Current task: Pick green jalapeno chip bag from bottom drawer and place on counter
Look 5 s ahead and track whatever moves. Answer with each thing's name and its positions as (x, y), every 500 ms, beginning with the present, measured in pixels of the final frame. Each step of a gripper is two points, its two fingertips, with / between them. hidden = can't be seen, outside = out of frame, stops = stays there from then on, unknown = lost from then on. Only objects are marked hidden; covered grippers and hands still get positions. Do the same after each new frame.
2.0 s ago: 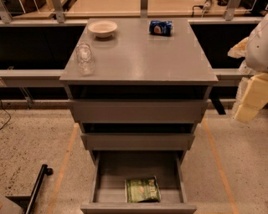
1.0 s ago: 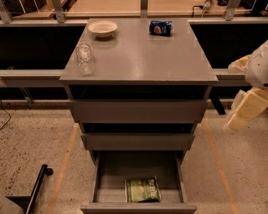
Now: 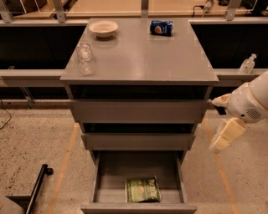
robot gripper: (212, 151)/(212, 102) (210, 152)/(210, 105) (197, 156)/(197, 114) (179, 163)/(180, 124) (169, 167)/(171, 130) (164, 170)/(168, 135) (156, 176)/(163, 143) (151, 182)/(160, 148) (150, 183)/(160, 152) (148, 184)/(159, 155) (145, 183)/(157, 155)

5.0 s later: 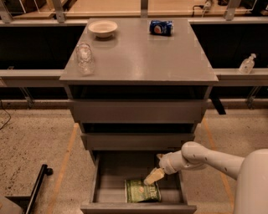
robot gripper: (145, 183)/(157, 155) (144, 183)/(157, 156) (142, 186)/(155, 158) (141, 188)/(154, 160) (140, 189)/(154, 160) (141, 191)/(154, 164) (141, 193)/(154, 167) (141, 195)/(154, 171) (141, 197)/(152, 176) (142, 192)/(148, 183) (142, 189)/(146, 184)

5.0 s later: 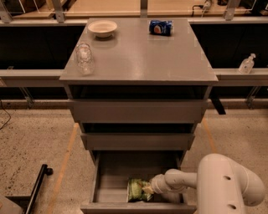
green jalapeno chip bag: (140, 190) (138, 181) (137, 174) (137, 167) (136, 161) (135, 155) (134, 150) (133, 146) (131, 133) (128, 114) (128, 93)
robot gripper: (142, 189)/(146, 184) (140, 181)/(143, 177) (139, 173)/(142, 169) (139, 165)/(142, 161) (139, 159)/(141, 154) (139, 153)/(141, 148) (138, 148)/(140, 143) (138, 144)/(140, 138) (137, 132)/(140, 124) (135, 112)/(138, 104) (135, 90)/(138, 83)

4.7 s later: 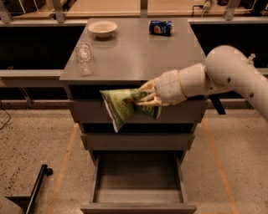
green jalapeno chip bag: (127, 106) (129, 87) (131, 75) (138, 64) (151, 48) (161, 38) (163, 39) (161, 42) (158, 42) (155, 45) (153, 55)
robot gripper: (135, 103)/(137, 96) (136, 84)/(139, 76) (138, 73)/(141, 65) (143, 63)/(146, 55) (156, 49)/(158, 42) (167, 39)/(169, 33) (167, 40)/(170, 34) (165, 43)/(168, 37) (162, 44)/(165, 38) (159, 45)/(164, 36) (154, 50)/(163, 32)

